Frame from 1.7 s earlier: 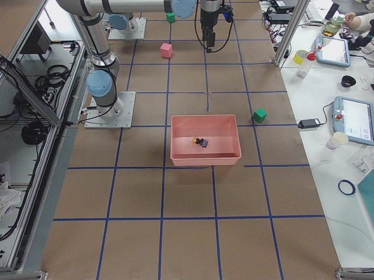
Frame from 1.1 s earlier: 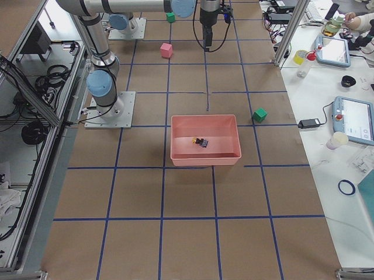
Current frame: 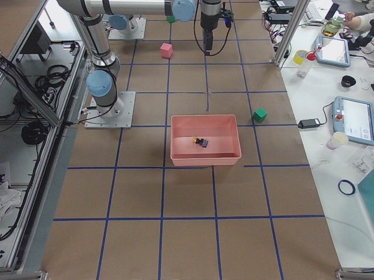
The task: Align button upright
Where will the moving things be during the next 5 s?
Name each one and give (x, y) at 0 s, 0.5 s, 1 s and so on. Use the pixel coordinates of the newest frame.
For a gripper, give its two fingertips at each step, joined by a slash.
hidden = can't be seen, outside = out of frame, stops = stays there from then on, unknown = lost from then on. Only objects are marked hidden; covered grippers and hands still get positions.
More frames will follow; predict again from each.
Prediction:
robot's right gripper: (206, 44)/(207, 55) (208, 72)/(209, 84) (207, 108)/(209, 121) (208, 123)/(209, 137) (205, 128)/(206, 142) (203, 130)/(203, 145) (202, 133)/(202, 144) (201, 137)/(201, 138) (203, 129)/(203, 129) (197, 127)/(198, 134) (198, 127)/(202, 142)

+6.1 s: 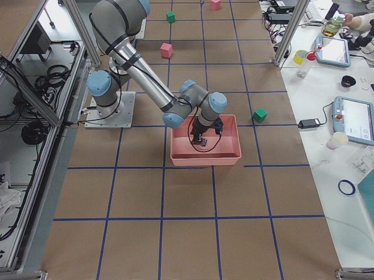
black push button with yellow cap: (199, 142) (204, 139) (209, 132) (217, 119) (223, 95) (229, 71) (227, 60) (224, 57) stops
robot's right gripper: (192, 134)/(192, 144) (194, 136)/(194, 142) (200, 131)/(200, 137) (206, 118)/(207, 125) (219, 88)/(221, 92) (224, 69)/(226, 73) (218, 59)/(220, 63) (217, 56)/(220, 60) (216, 55)/(218, 59) (214, 49)/(219, 59) (214, 45)/(218, 56)

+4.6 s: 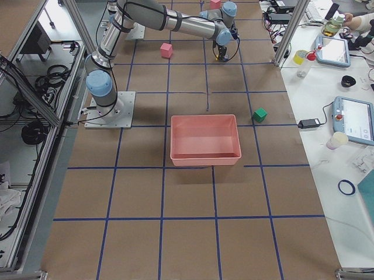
robot's left gripper: outside outside (203, 4)/(203, 12) (208, 20)/(208, 28) (210, 35)/(209, 42) (212, 45)/(212, 53) (217, 50)/(216, 58) (220, 53)/(219, 60) (220, 54)/(219, 61) stops
robot's right gripper: (214, 48)/(219, 58) (214, 46)/(218, 56) (214, 51)/(215, 62) (213, 52)/(213, 64) (212, 48)/(211, 61) (211, 45)/(211, 57) stops

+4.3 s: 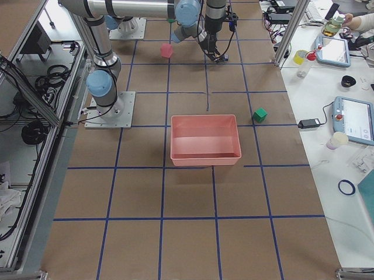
black push button with yellow cap: (222, 58) (223, 57) (223, 56) (223, 51) (222, 45) hidden hidden hidden (213, 41) (210, 48) (207, 53)
robot's left gripper: (220, 55)/(219, 62) (220, 56)/(219, 62) (220, 56)/(220, 60) (223, 52)/(222, 55) (221, 44)/(221, 47) (210, 38)/(210, 41) (211, 36)/(212, 39) (215, 39)/(217, 42) (215, 40)/(217, 42) (207, 47)/(209, 49) (205, 54)/(208, 56)

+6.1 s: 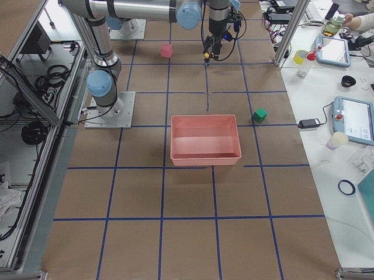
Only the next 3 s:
robot's left gripper: (204, 53)/(209, 57) (205, 36)/(211, 42) (202, 6)/(203, 12) outside/(198, 2) outside outside outside
robot's right gripper: (216, 47)/(216, 59) (216, 47)/(216, 59) (216, 47)/(216, 59) (217, 46)/(217, 58) (217, 50)/(217, 61) (217, 52)/(217, 63) (214, 56)/(214, 67)

